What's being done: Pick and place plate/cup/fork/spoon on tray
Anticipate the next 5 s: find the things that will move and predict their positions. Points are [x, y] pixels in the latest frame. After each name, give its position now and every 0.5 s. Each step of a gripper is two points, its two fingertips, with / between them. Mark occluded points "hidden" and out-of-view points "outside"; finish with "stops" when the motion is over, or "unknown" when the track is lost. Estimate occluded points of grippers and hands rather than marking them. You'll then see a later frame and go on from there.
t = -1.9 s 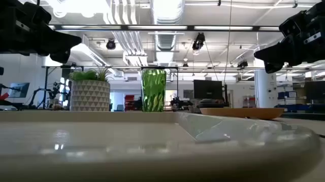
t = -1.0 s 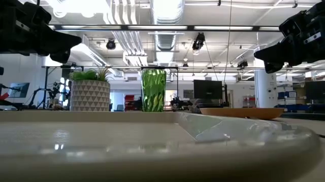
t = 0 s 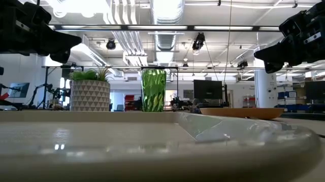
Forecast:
robot's left gripper: [80, 42]/[80, 42] [80, 42]/[80, 42] [80, 42]/[80, 42] [80, 39]/[80, 39] [77, 6]/[77, 6] [75, 4]/[75, 4] [75, 3]/[75, 3] [74, 1]/[74, 1] stops
robot's right gripper: [261, 63]/[261, 63] [258, 56]/[257, 56] [252, 32]/[252, 33] [256, 14]/[256, 14] [250, 21]/[250, 21] [244, 21]/[244, 21] [248, 39]/[248, 39] [240, 62]/[240, 62] [241, 95]/[242, 95] [233, 121]/[232, 119] [221, 99]/[221, 99]

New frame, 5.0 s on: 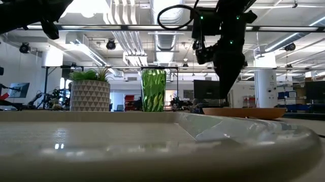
orange plate: [245, 113] [245, 113] [245, 113] [245, 113] [246, 112] [234, 113] [213, 86] [191, 58] [170, 31] [122, 41] [92, 60]
robot's left gripper: outside outside outside outside outside outside outside outside outside [75, 1]/[75, 1] outside
robot's right gripper: [221, 99]/[221, 99] [223, 106]/[225, 105] [219, 116]/[220, 115] [219, 115]/[221, 114] [220, 122]/[222, 120] [221, 118]/[221, 118] [216, 77]/[216, 77] [197, 14]/[197, 14] outside outside outside

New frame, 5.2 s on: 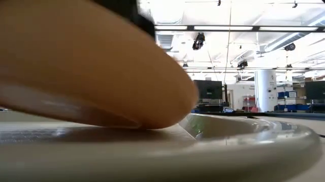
orange plate: [81, 68] [79, 80] [73, 93] [58, 101] [52, 108] [56, 115] stops
robot's left gripper: outside outside outside outside [75, 1]/[75, 1] [76, 3]/[76, 3] [78, 7]/[78, 7] [95, 20]/[95, 20] [134, 16]/[133, 14] [143, 48]/[145, 45] [149, 60]/[152, 56]
robot's right gripper: outside outside outside outside outside outside [99, 6]/[101, 11] outside outside outside outside

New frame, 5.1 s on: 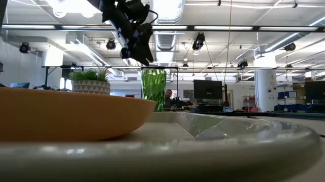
green textured cup: [154, 90] [154, 90] [154, 90] [154, 90] [153, 90] [152, 90] [152, 90] [152, 90] [149, 90] [146, 59] [89, 9]
robot's left gripper: [150, 64]/[153, 60] [151, 69]/[154, 65] [139, 57]/[142, 54] [145, 68]/[148, 66] [148, 72]/[151, 70] [145, 63]/[147, 61] [145, 69]/[147, 68] [146, 79]/[148, 78] [147, 81]/[148, 80] [142, 47]/[142, 47] outside

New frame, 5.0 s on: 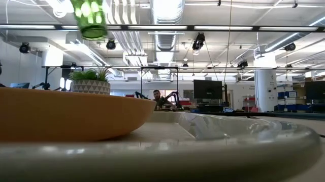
green textured cup: [89, 9] [26, 10] [0, 58] [6, 66] [7, 72] [5, 76] [3, 75] [4, 75] stops
robot's left gripper: outside [39, 3]/[39, 3] outside [20, 39]/[20, 39] [11, 57]/[11, 57] [10, 58]/[10, 58] [13, 52]/[11, 49] [43, 5]/[42, 1] outside outside outside
robot's right gripper: outside outside outside outside outside outside outside outside [219, 5]/[219, 5] [157, 74]/[157, 74] [157, 84]/[157, 84]

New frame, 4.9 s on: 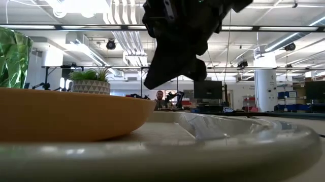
orange plate: [56, 115] [56, 115] [56, 115] [48, 115] [36, 116] [31, 117] [31, 117] [30, 117] [28, 117] [24, 116] [23, 116]
glossy beige tray: [150, 143] [150, 143] [150, 143] [146, 143] [140, 143] [138, 144] [138, 144] [138, 144] [137, 143] stops
robot's right gripper: [143, 77]/[143, 77] [161, 93]/[161, 93] [157, 100]/[157, 100] [147, 97]/[147, 97] [117, 116]/[117, 116] [127, 97]/[127, 97] [143, 82]/[143, 82] [108, 120]/[108, 121] [103, 120]/[103, 120] [93, 98]/[93, 99] [103, 108]/[103, 108]

